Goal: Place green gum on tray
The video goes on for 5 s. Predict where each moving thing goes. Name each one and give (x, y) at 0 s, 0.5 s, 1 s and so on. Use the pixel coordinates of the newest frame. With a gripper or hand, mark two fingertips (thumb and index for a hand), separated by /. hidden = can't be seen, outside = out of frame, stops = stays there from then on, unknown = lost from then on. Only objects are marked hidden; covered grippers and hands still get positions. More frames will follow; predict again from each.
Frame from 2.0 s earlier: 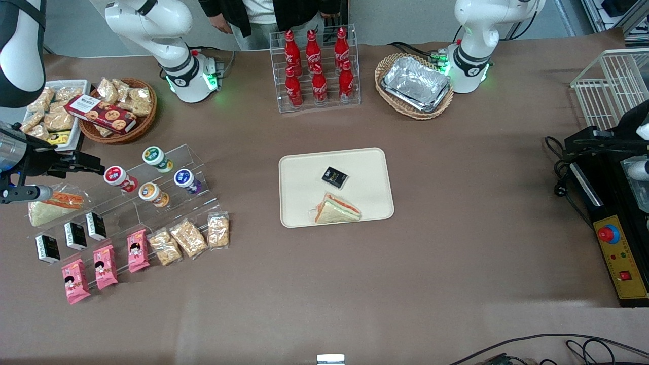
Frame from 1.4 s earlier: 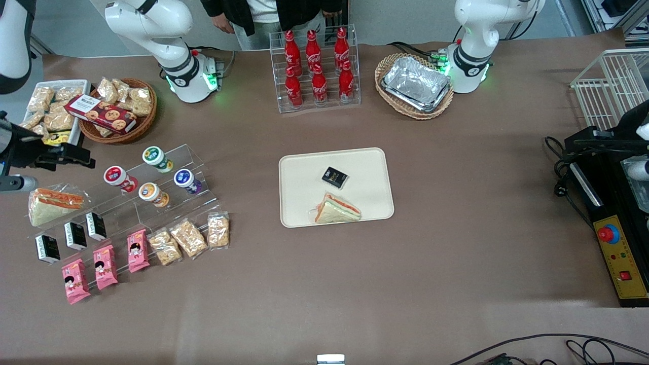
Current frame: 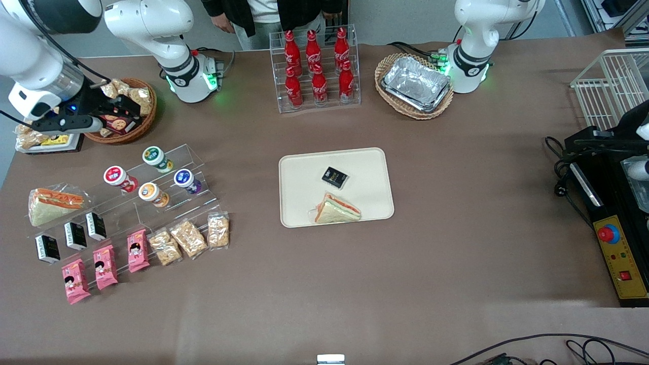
human hand on the left: (229, 25)/(227, 31) (229, 25)/(227, 31) (227, 23)/(225, 29) (221, 20)/(219, 26) (216, 21)/(214, 27) (215, 24)/(213, 30) (223, 24)/(221, 30) outside outside outside outside
human hand on the right: (324, 15)/(329, 19) (324, 15)/(328, 19) (319, 15)/(323, 18) (312, 15)/(317, 19) (305, 12)/(311, 16) (304, 11)/(309, 15) (315, 11)/(319, 16) outside outside outside outside
gripper: (108, 125)/(140, 122) (129, 145)/(158, 143) (135, 150)/(163, 148) (136, 152)/(164, 151) (136, 156)/(163, 156) (137, 158)/(164, 159) (142, 160)/(165, 161) (147, 160)/(166, 162) stops

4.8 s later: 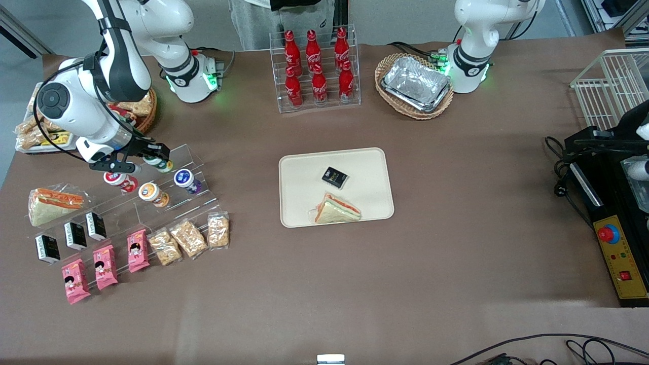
green-lidded gum bottle: (157, 159) (151, 158) (156, 150) (226, 145) hidden hidden (294, 172) stops
gripper: (151, 158)/(167, 159) (141, 155)/(158, 155) (148, 145)/(167, 145) (219, 139)/(238, 140) (265, 163)/(283, 163) (284, 173)/(300, 175) (288, 172)/(304, 174) (288, 168)/(307, 172) (284, 168)/(309, 172) (237, 152)/(266, 156) (169, 160)/(198, 168)

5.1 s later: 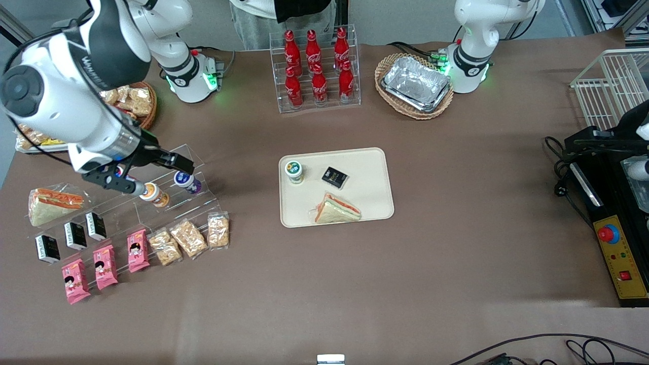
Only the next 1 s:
gripper: (161, 163)/(191, 171) (108, 182)/(139, 188) (77, 191)/(108, 194)

